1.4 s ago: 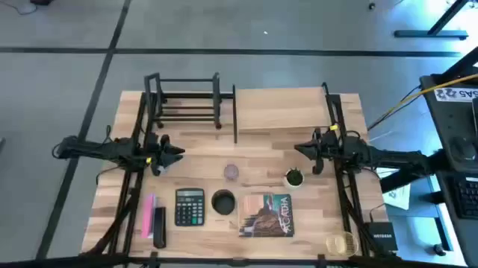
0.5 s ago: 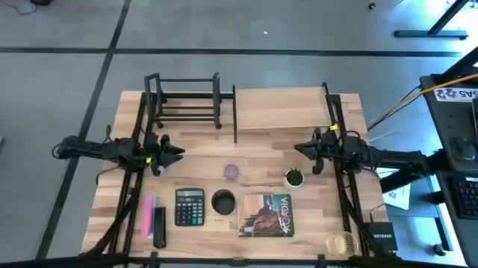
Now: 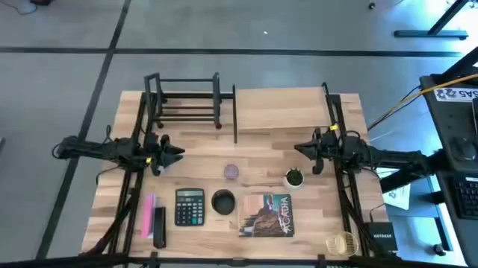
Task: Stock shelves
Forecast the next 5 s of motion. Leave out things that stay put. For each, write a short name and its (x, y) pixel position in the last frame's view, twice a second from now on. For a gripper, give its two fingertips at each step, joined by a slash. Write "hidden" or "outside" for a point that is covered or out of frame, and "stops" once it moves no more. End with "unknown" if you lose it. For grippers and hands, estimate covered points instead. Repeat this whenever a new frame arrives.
black mesh pen cup: (223, 202) (223, 202) (223, 202) (223, 202) (223, 202) (223, 202) (223, 202) (233, 194) (246, 184) (253, 146) (248, 114)
Acadia magazine: (266, 215) (266, 215) (266, 215) (266, 215) (266, 215) (266, 215) (266, 215) (273, 215) (281, 216) (287, 215) (288, 215)
left gripper: (184, 150)/(183, 156) (183, 146)/(181, 151) (181, 141)/(180, 147) (188, 152)/(185, 158) (208, 187)/(202, 193) (217, 205)/(208, 212) (217, 203)/(210, 208) (228, 194)/(221, 198) (241, 184)/(236, 187) (247, 144)/(243, 147) (243, 111)/(240, 114)

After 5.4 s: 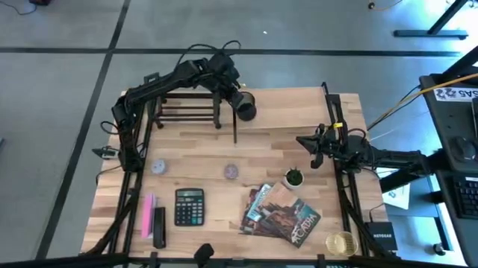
gold wire pen cup: (341, 244) (341, 244) (341, 244) (341, 244) (341, 244) (341, 244) (341, 244) (318, 213) (299, 171) (301, 103) (308, 99)
Acadia magazine: (288, 215) (288, 215) (288, 215) (288, 215) (288, 215) (288, 215) (288, 215) (273, 204) (260, 195) stops
left gripper: (241, 103)/(238, 106) (240, 100)/(235, 105) (229, 103)/(221, 112) (220, 147)/(211, 153) (215, 168)/(206, 173) (210, 189)/(202, 193) (208, 199)/(200, 203) (206, 202)/(199, 206) stops
right gripper: (296, 137)/(296, 139) (296, 137)/(296, 139) (302, 138)/(302, 144) (287, 176)/(295, 189) (312, 203)/(320, 213) (337, 229)/(344, 237) (339, 234)/(344, 237) (314, 202)/(319, 206) (295, 161)/(300, 164) (301, 95)/(305, 98) (310, 90)/(314, 93)

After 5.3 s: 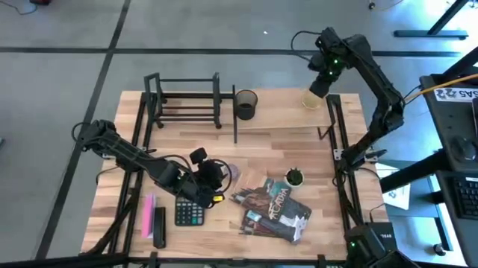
gold wire pen cup: (312, 98) (315, 102) (315, 105) (323, 108) (325, 106) (325, 105) (325, 104) (325, 103) stops
left gripper: (207, 203)/(199, 206) (208, 201)/(200, 204) (208, 199)/(200, 203) (208, 199)/(200, 203) (208, 199)/(200, 203) (216, 194)/(209, 198) (229, 184)/(223, 189) (238, 172)/(233, 176) (242, 155)/(237, 160) (242, 148)/(237, 153) (241, 146)/(236, 151)
right gripper: (314, 89)/(319, 92) (317, 93)/(322, 96) (318, 96)/(323, 99) (325, 100)/(329, 103) (325, 100)/(331, 102) (322, 96)/(330, 100) (318, 91)/(326, 97) (312, 98)/(320, 106) (305, 123)/(308, 136) (306, 151)/(308, 167) (312, 173)/(315, 192)

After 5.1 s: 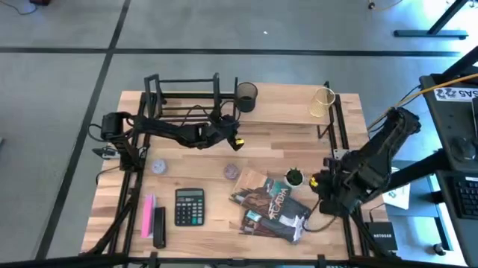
succulent in white pot: (294, 178) (294, 177) (293, 176) (293, 176) (292, 174) (291, 173) (291, 171) (291, 169) (286, 150) (280, 127) (281, 108)
left gripper: (241, 146)/(236, 150) (240, 162)/(234, 167) (239, 178)/(232, 183) (238, 194)/(230, 199) (240, 194)/(232, 198) (243, 193)/(235, 197) (242, 193)/(234, 198) (242, 194)/(234, 198) (241, 195)/(232, 198) stops
right gripper: (314, 177)/(316, 197) (310, 176)/(308, 193) (306, 175)/(300, 190) (302, 173)/(293, 187) (301, 170)/(291, 185) (300, 167)/(290, 184) (300, 165)/(287, 180) (300, 163)/(285, 176) (295, 144)/(279, 158) (289, 122)/(272, 135) (289, 106)/(272, 113)

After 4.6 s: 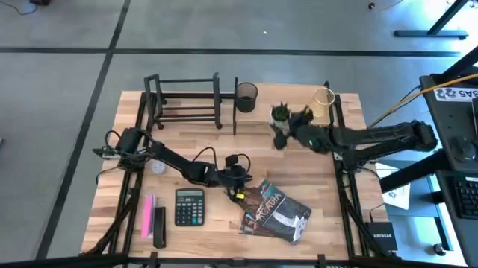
succulent in white pot: (280, 118) (281, 105) stops
left gripper: (239, 197)/(231, 199) (239, 197)/(231, 199) (239, 197)/(231, 199) (229, 203)/(221, 206) (219, 208)/(211, 213) (217, 205)/(210, 210) (223, 195)/(215, 198) (226, 190)/(218, 194) stops
right gripper: (289, 115)/(271, 127) (289, 103)/(272, 109) (291, 103)/(270, 111) (290, 114)/(274, 128) (290, 125)/(277, 145) (290, 144)/(280, 168) (291, 160)/(281, 184) (295, 167)/(286, 191) (299, 170)/(290, 195) stops

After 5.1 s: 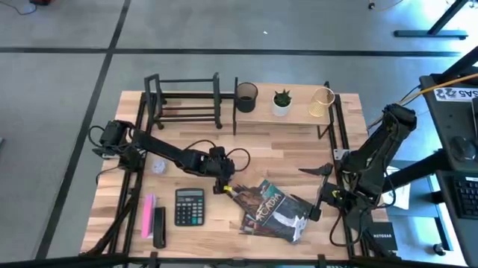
left gripper: (225, 190)/(217, 193) (226, 189)/(218, 192) (228, 188)/(220, 192) (233, 184)/(225, 188) (231, 185)/(223, 189) (233, 185)/(224, 189) (233, 185)/(225, 188) (242, 181)/(234, 186) (259, 170)/(251, 176) (262, 158)/(255, 164) (260, 155)/(253, 160)
right gripper: (299, 169)/(291, 194) (298, 169)/(290, 195) (297, 170)/(290, 195) (297, 170)/(290, 195) (297, 171)/(290, 196) (297, 171)/(290, 196) (297, 171)/(290, 197) (297, 171)/(290, 197) (301, 174)/(295, 201) (307, 177)/(301, 205) (308, 177)/(302, 205)

